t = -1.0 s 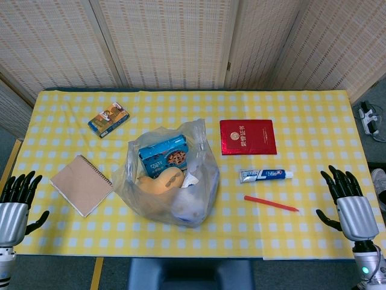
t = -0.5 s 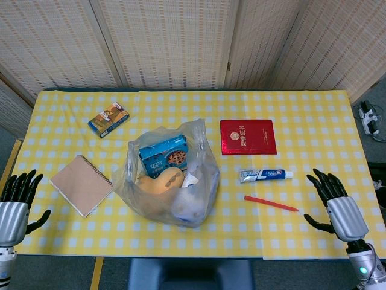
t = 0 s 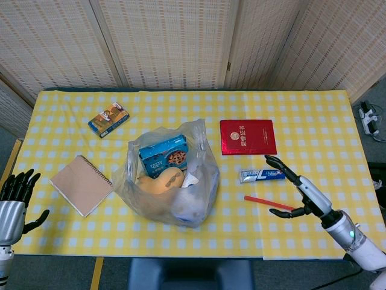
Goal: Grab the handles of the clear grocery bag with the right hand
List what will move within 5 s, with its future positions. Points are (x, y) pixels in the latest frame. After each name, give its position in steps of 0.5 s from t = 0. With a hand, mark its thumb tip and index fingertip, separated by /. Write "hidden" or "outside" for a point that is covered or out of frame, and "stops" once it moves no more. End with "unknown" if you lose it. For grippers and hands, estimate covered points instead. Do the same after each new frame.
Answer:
left robot hand: (48, 211)/(40, 174) (46, 211)/(37, 174) (45, 211)/(35, 174) (45, 212)/(35, 175) (45, 212)/(35, 175) (43, 213)/(33, 176) stops
right robot hand: (270, 210)/(267, 161) (240, 200)/(228, 153) (225, 196)/(212, 155) (210, 193)/(195, 155) (199, 199)/(180, 158) (185, 203)/(164, 163) (179, 203)/(162, 164) (184, 199)/(169, 161) (188, 198)/(173, 160) (193, 196)/(178, 159) (199, 199)/(184, 161)

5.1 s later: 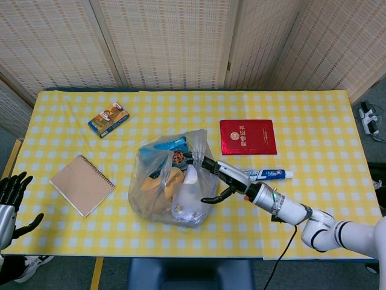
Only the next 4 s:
left robot hand: (43, 214)/(32, 177) (43, 214)/(32, 176) (41, 214)/(30, 177) (39, 215)/(27, 178) (38, 215)/(25, 178) (36, 216)/(23, 178) (35, 216)/(21, 178) (34, 217)/(19, 179) (38, 217)/(25, 179)
right robot hand: (201, 200)/(185, 161) (197, 206)/(181, 169) (183, 210)/(169, 173) (165, 208)/(147, 172) (153, 208)/(132, 174) (145, 196)/(127, 173) (139, 177)/(127, 172) (147, 161)/(156, 173) (150, 152)/(162, 169)

